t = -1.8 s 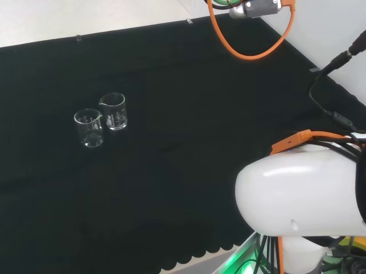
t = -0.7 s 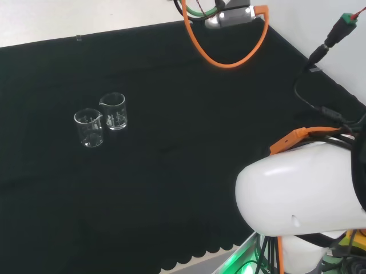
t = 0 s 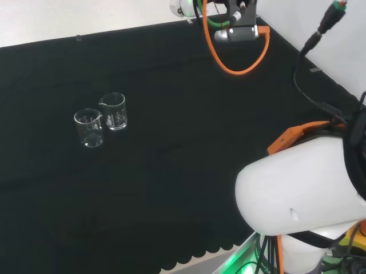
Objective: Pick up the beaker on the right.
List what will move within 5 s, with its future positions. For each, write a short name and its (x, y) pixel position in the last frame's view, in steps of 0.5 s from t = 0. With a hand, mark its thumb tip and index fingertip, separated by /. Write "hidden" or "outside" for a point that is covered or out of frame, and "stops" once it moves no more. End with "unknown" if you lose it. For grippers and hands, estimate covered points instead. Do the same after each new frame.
white and black robot hand: outside outside (182, 49)/(187, 26) (177, 55)/(182, 32) (167, 71)/(170, 50) (157, 81)/(157, 60) (151, 92)/(148, 70) (146, 97)/(141, 74) (141, 103)/(134, 78) (136, 108)/(128, 83) (129, 111)/(122, 84)

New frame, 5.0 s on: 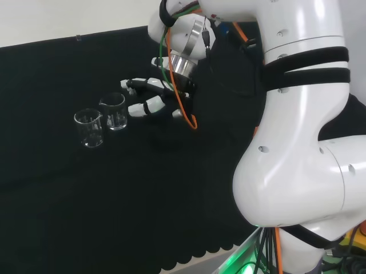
white and black robot hand: (129, 111)/(122, 84) (124, 111)/(117, 84) (120, 112)/(112, 86) (116, 113)/(108, 87) (114, 114)/(106, 88) (113, 115)/(105, 89) (114, 114)/(105, 89) (111, 115)/(103, 91) (112, 115)/(103, 91) (109, 115)/(101, 97) (112, 116)/(106, 101)

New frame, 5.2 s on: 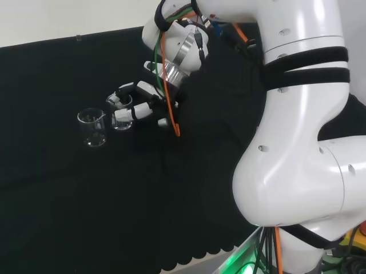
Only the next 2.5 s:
clear glass beaker: (121, 112) (121, 105) (122, 98) (123, 96) stops
white and black robot hand: (116, 115)/(110, 100) (116, 109)/(110, 93) (117, 102)/(111, 86) stops

